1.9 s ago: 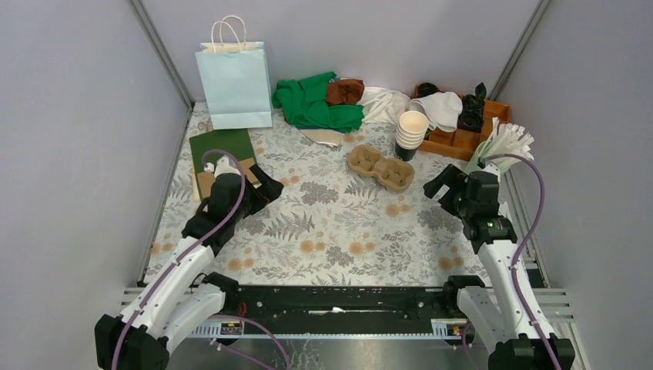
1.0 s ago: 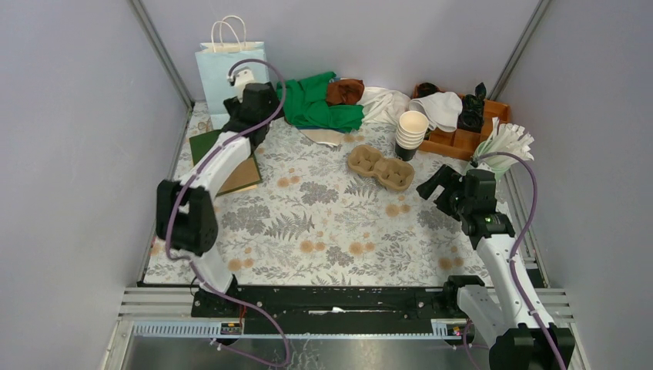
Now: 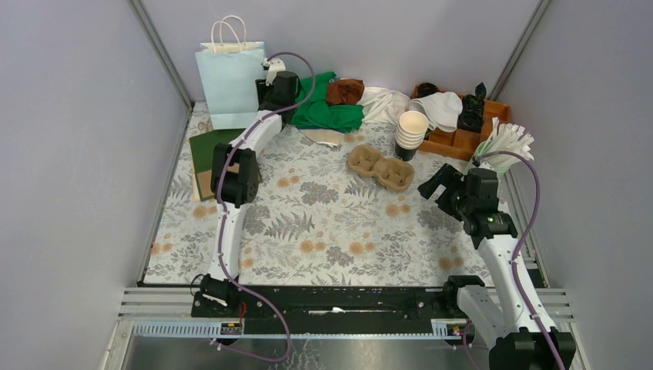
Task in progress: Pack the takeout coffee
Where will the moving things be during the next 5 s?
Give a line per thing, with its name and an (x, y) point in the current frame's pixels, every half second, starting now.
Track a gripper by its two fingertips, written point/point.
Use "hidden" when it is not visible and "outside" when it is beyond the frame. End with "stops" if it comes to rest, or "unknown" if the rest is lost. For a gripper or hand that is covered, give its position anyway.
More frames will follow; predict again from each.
light blue paper bag: (235, 84) (234, 82) (248, 103) (266, 129) (279, 149) (282, 155) (283, 157) (283, 158) (283, 161) stops
robot's left gripper: (259, 100)/(272, 97) (264, 98)/(264, 98) (272, 114)/(272, 114) (281, 167)/(281, 167) (289, 192)/(289, 192) (291, 196)/(291, 196) (290, 198)/(290, 198) (274, 200)/(293, 198) (255, 176)/(283, 164) (242, 158)/(268, 141) (243, 154)/(256, 145)
robot's right gripper: (420, 187)/(442, 202) (420, 185)/(442, 200) (417, 174)/(436, 187) (374, 162)/(393, 168) (330, 138)/(350, 138) (295, 135)/(313, 130) (287, 136)/(300, 131) (291, 135)/(291, 135) (292, 137)/(292, 137) stops

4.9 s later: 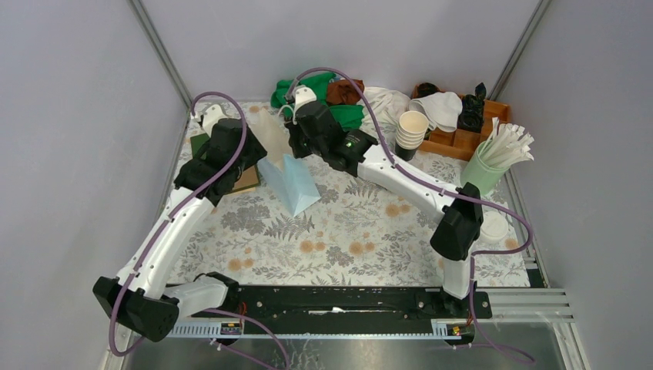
light blue paper bag: (284, 163) (274, 173) (264, 184) (268, 188) (271, 190) (271, 190) (271, 190) (273, 189) (288, 160) (286, 139) (279, 134)
robot's left gripper: (244, 155)/(259, 145) (241, 150)/(242, 150) (246, 135)/(246, 135) (251, 136)/(251, 136) (245, 150)/(251, 148) (234, 168)/(258, 157) (235, 183)/(260, 167) (230, 186)/(255, 169) (229, 185)/(254, 168) (230, 178)/(256, 162) (225, 171)/(253, 156)
robot's right gripper: (291, 142)/(291, 142) (294, 138)/(298, 137) (284, 139)/(313, 127) (330, 128)/(364, 122) (312, 149)/(340, 140) (279, 146)/(301, 129) (274, 153)/(287, 139) (279, 155)/(280, 153) (292, 135)/(292, 135) (302, 111)/(302, 111) (289, 111)/(289, 111)

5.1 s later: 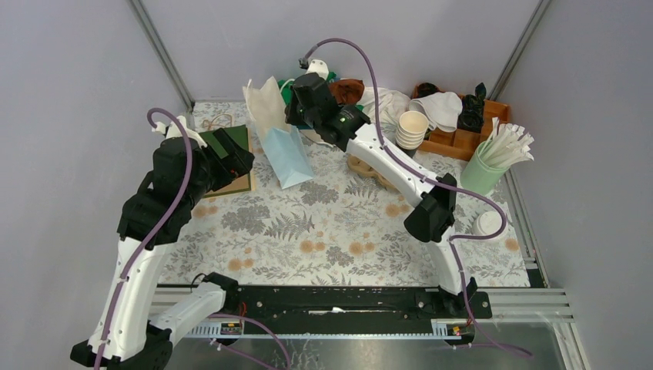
brown cardboard cup carrier: (381, 168) (381, 168) (381, 168) (381, 168) (381, 168) (381, 168) (381, 185) (379, 206) (376, 212) stops
brown cardboard cup carrier: (381, 170) (381, 170) (381, 170) (381, 170) (381, 170) (381, 170) (381, 187) (379, 208) (376, 214) stops
robot's left gripper: (224, 169)/(251, 154) (221, 166)/(249, 151) (230, 162)/(258, 150) (293, 173)/(318, 169) (302, 187)/(328, 188) (296, 189)/(322, 189) (297, 193)/(322, 194) (312, 213)/(328, 213) (321, 220)/(330, 219) stops
robot's right gripper: (287, 110)/(287, 110) (279, 111)/(283, 112) (286, 111)/(313, 114) (358, 138)/(388, 143) (373, 156)/(398, 166) (373, 163)/(394, 172) (378, 176)/(391, 180) (372, 216)/(386, 215) (369, 219)/(385, 215) (348, 227)/(355, 223) (344, 227)/(349, 224)

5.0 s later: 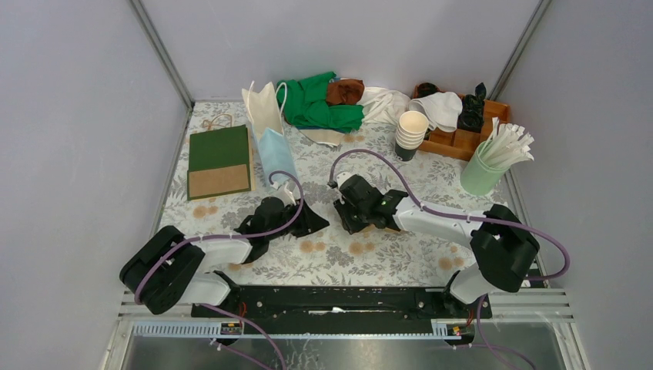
robot's left gripper: (324, 223)/(329, 222) (328, 223)/(333, 221) (330, 223)/(334, 222) (332, 223)/(336, 221) (336, 218)/(340, 216) (338, 217)/(341, 216) (329, 220)/(333, 218) (327, 206)/(338, 204) (337, 198)/(343, 195) (339, 198)/(339, 198) (329, 206)/(329, 206)
robot's right gripper: (345, 227)/(349, 224) (345, 227)/(346, 226) (345, 225)/(346, 224) (344, 221)/(345, 221) (343, 220)/(344, 219) (346, 217)/(347, 217) (350, 200)/(351, 200) (350, 200)/(350, 200) (346, 201)/(347, 201) (353, 200)/(353, 200) (365, 197)/(367, 196)

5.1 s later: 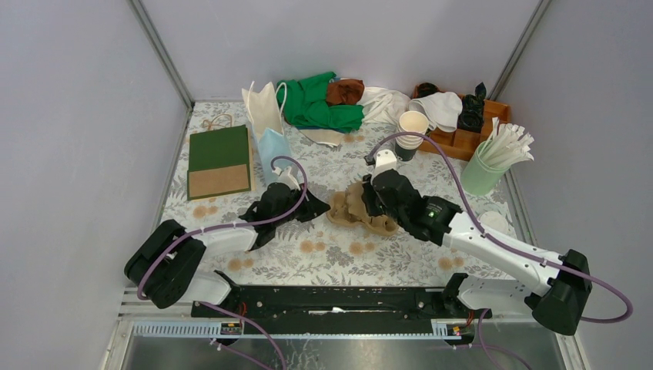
brown cardboard cup carrier: (371, 207) (364, 211) (363, 212) (362, 213) (365, 209) (365, 204) (362, 203) (361, 200) (353, 211) stops
brown cardboard cup carrier: (363, 214) (362, 215) (362, 215) (361, 216) (364, 212) (363, 209) (361, 209) (360, 208) (352, 213) stops
robot's left gripper: (329, 206)/(329, 206) (328, 209)/(328, 209) (327, 211)/(327, 211) (326, 211)/(326, 211) (327, 206)/(327, 206) (326, 203)/(326, 203) (322, 206)/(322, 206) (325, 203)/(325, 203) (317, 208)/(317, 208) stops
robot's right gripper: (362, 196)/(366, 195) (354, 199)/(379, 195) (350, 210)/(376, 213) (355, 215)/(369, 218) (359, 209)/(374, 213) (360, 203)/(372, 207) (356, 204)/(367, 208) (360, 198)/(370, 202) (354, 198)/(366, 203) (341, 204)/(364, 210) (338, 208)/(360, 211)

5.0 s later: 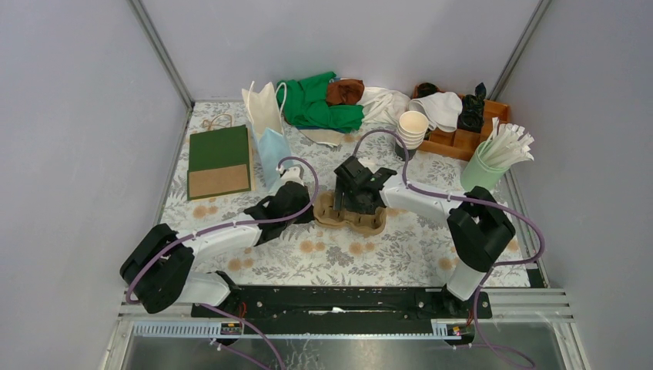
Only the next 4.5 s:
brown cardboard cup carrier: (350, 212) (352, 207) (362, 189) (390, 180) (401, 199) (386, 229) (383, 236) stops
brown cardboard cup carrier: (350, 214) (351, 211) (352, 213) (364, 202) (377, 184) (380, 167) stops
robot's left gripper: (314, 209)/(314, 209) (314, 208)/(314, 208) (315, 208)/(315, 208) (325, 200)/(325, 200) (347, 167)/(347, 167) (346, 152)/(350, 151) (343, 143)/(355, 142) (324, 127)/(343, 127) (238, 106)/(268, 99) (231, 118)/(258, 109)
robot's right gripper: (338, 208)/(360, 211) (346, 206)/(358, 207) (347, 189)/(359, 191) (397, 167)/(410, 171) (404, 195)/(416, 198) (380, 225)/(394, 229) (371, 226)/(394, 230) (372, 236)/(391, 240) (374, 222)/(390, 224) (375, 223)/(399, 226)

